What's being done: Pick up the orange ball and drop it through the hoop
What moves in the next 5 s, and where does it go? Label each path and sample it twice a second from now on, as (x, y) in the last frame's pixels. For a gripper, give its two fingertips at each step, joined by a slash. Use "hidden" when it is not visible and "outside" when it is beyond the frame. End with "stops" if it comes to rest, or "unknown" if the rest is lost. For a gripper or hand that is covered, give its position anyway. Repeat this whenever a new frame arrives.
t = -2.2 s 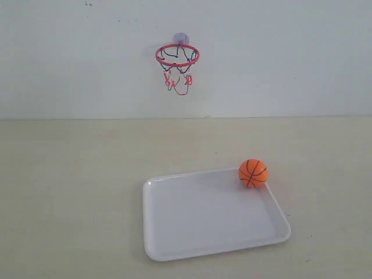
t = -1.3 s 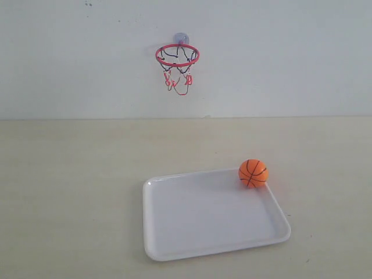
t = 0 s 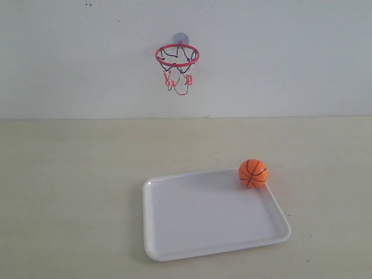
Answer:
orange basketball: (253, 173) (253, 173) (253, 173) (253, 173) (253, 173) (253, 173) (253, 173) (253, 173) (253, 173) (257, 169) (255, 142)
robot's right gripper: outside outside (356, 143)/(356, 143) (282, 105)/(282, 105) (250, 128)/(270, 123) (241, 153)/(272, 140) (235, 172)/(266, 162) (240, 175)/(270, 163) (242, 173)/(263, 166) (246, 175)/(267, 168) (251, 137)/(275, 129)

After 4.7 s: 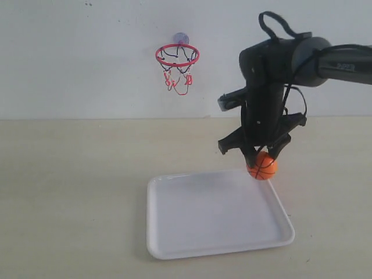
orange basketball: (262, 166) (249, 121) (236, 100) (235, 69) (216, 43) (201, 35) (195, 30) (183, 39) (178, 79) (168, 114) (133, 113)
robot's right gripper: (251, 166)/(273, 157) (239, 120)/(263, 114) (196, 98)/(218, 98) (227, 63)/(248, 68) (206, 35)/(225, 37) (200, 33)/(213, 37) (191, 28)/(206, 30) (179, 31)/(195, 33) (172, 33)/(189, 33) (176, 32)/(199, 34) (179, 33)/(183, 33)

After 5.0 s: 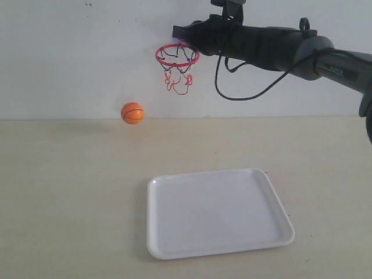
orange basketball: (133, 113) (101, 133) (63, 152) (33, 164) hidden hidden hidden hidden hidden hidden hidden
robot's right gripper: (179, 33)/(183, 33) (199, 58)/(199, 58) (220, 131)/(220, 131) (227, 200)/(227, 200) (206, 132)/(206, 132) (294, 114)/(295, 114) outside outside outside outside outside

